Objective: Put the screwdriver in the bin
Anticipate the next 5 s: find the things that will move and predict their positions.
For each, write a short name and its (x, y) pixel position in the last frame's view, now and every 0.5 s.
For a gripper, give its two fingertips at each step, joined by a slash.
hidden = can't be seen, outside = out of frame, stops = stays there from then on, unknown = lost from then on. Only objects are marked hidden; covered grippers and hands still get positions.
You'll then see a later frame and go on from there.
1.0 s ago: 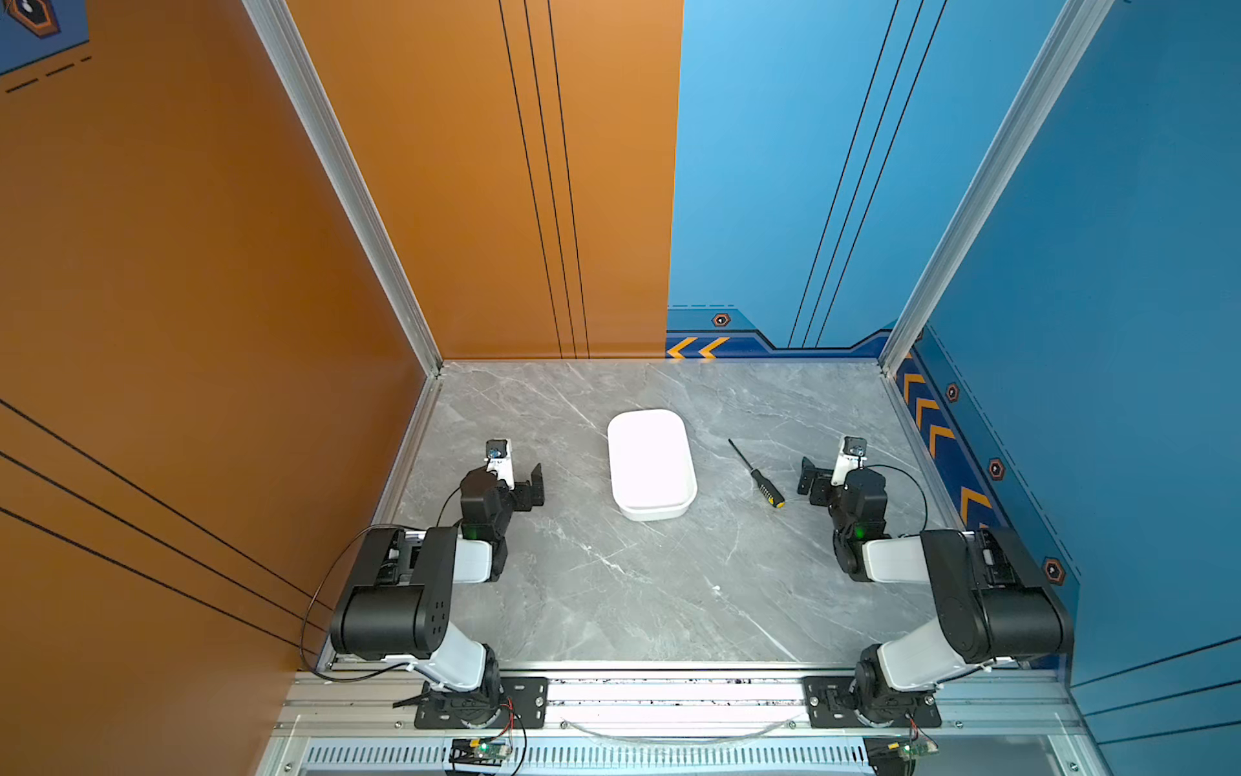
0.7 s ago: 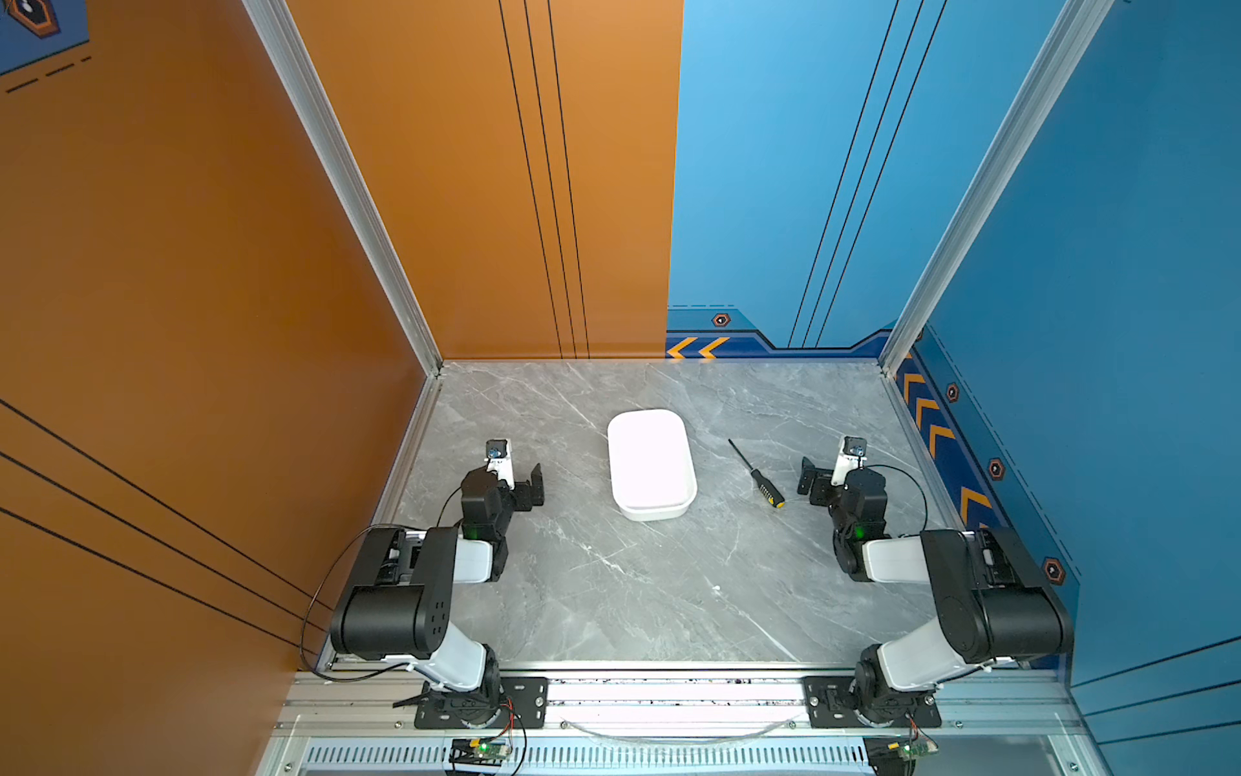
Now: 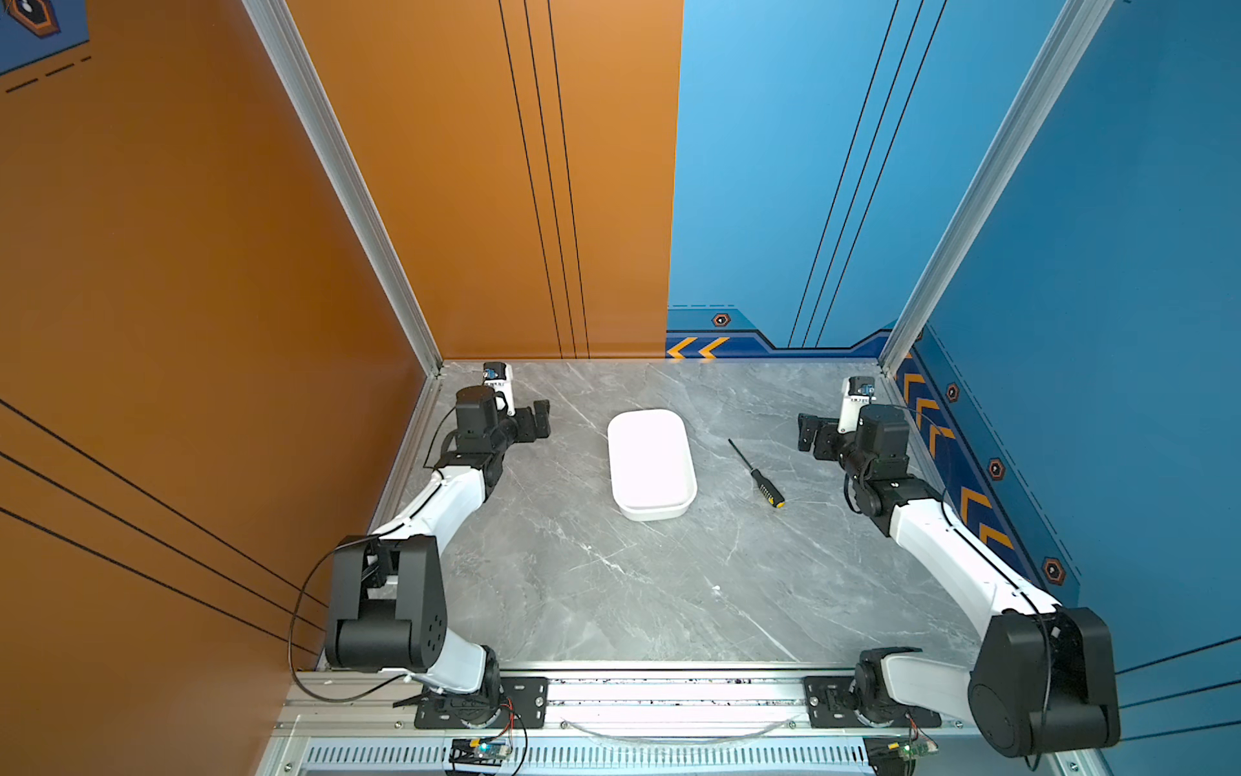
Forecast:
robot's left gripper: (504, 406)/(548, 404) (546, 432)/(584, 422) (566, 444)/(605, 437) (583, 444)/(623, 440) (577, 465)/(619, 463) (583, 468)/(624, 467) (554, 457)/(595, 449) (530, 464)/(567, 451) (552, 464)/(579, 449) stops
robot's right gripper: (802, 417)/(853, 420) (778, 432)/(825, 432) (788, 440)/(834, 443) (789, 444)/(835, 448) (767, 457)/(806, 461) (755, 473)/(789, 473) (749, 480)/(781, 477) (752, 481)/(777, 479) (754, 486)/(772, 484) (761, 487)/(768, 486) (762, 478)/(769, 479)

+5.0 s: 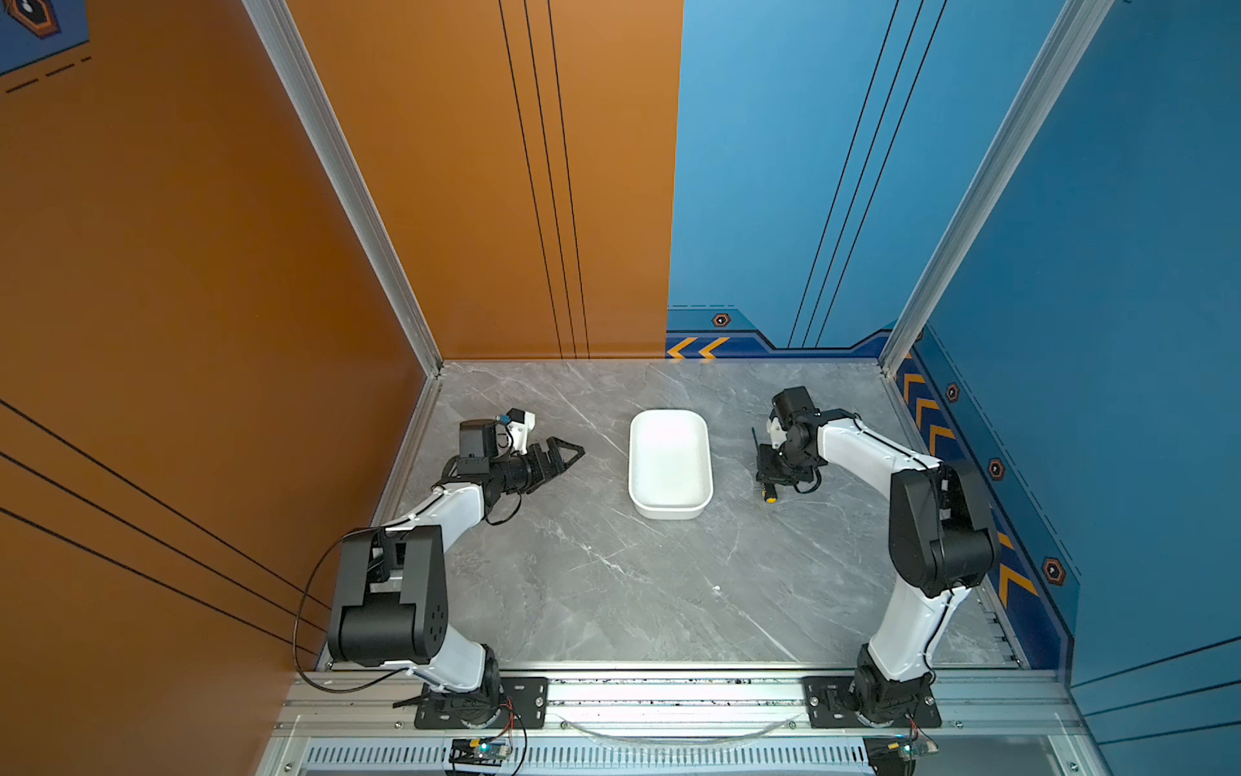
black and yellow screwdriver: (764, 468) (737, 411) (693, 436) (678, 453) (675, 468) stops
robot's left gripper: (558, 467)/(583, 451) (561, 469)/(585, 452) (566, 469)/(589, 452) (567, 469)/(589, 453) (568, 469)/(589, 453) (568, 469)/(590, 453) (563, 465)/(586, 449) (494, 436)/(538, 427) (473, 472)/(520, 466) (479, 470)/(524, 465) (497, 467)/(542, 468)
robot's right gripper: (762, 478)/(769, 479) (733, 422)/(740, 425) (686, 447)/(693, 449) (674, 463)/(681, 464) (672, 476)/(679, 477) (668, 481)/(682, 483) (662, 474)/(692, 476) (743, 415)/(781, 411) (816, 456)/(859, 459) (811, 468)/(851, 472) (806, 460)/(851, 465)

